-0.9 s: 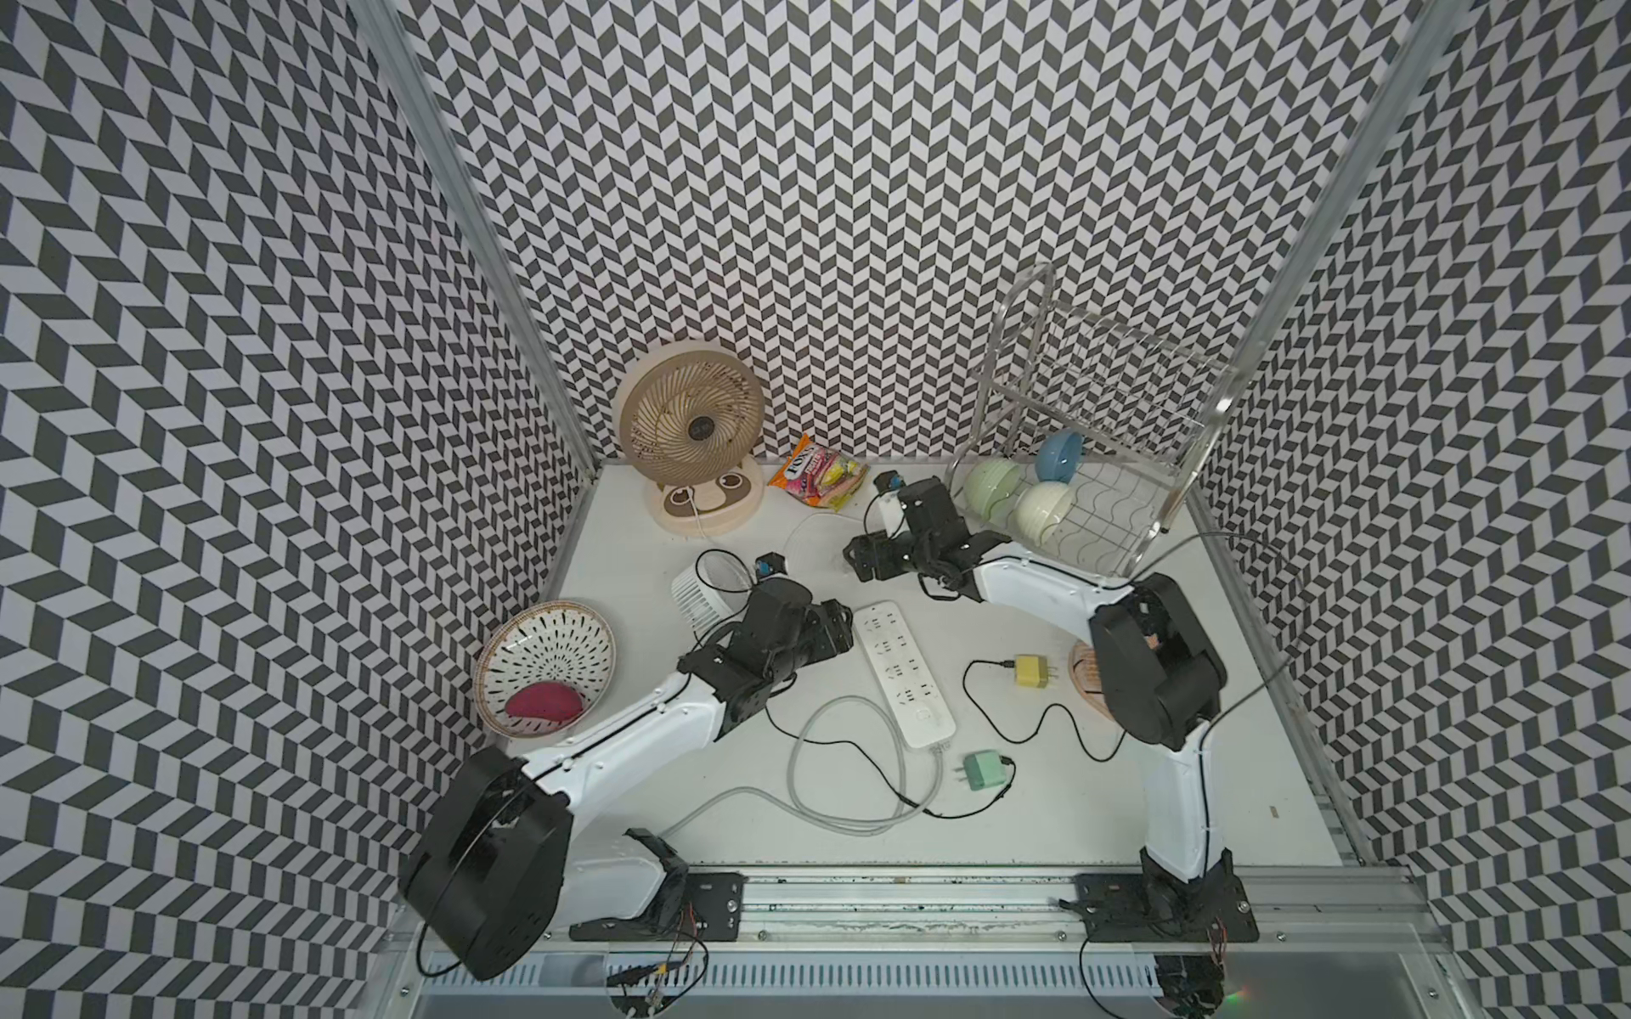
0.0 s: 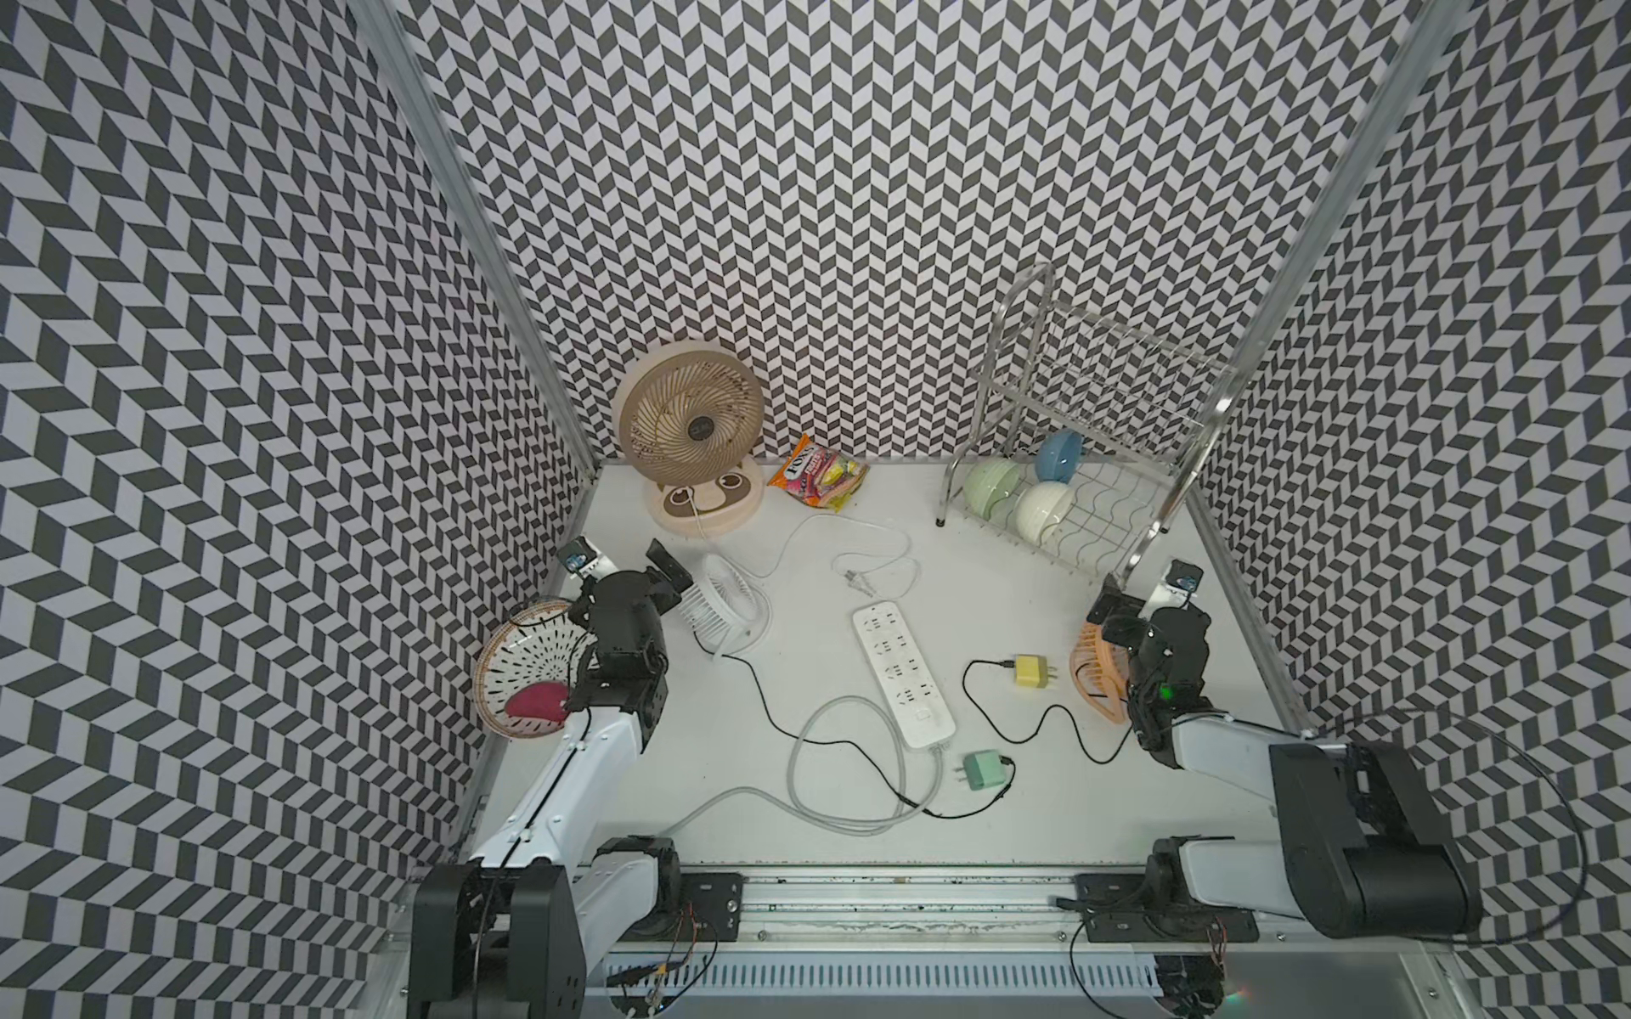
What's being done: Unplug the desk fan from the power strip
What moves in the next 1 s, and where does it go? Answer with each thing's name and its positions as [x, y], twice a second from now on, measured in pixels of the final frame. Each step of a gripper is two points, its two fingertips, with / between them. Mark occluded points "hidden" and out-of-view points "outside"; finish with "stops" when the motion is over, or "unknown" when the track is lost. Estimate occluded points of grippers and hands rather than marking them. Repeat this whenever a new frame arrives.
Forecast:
robot's left gripper: [599, 581]/[656, 542] [611, 584]/[674, 560] [645, 556]/[711, 544]

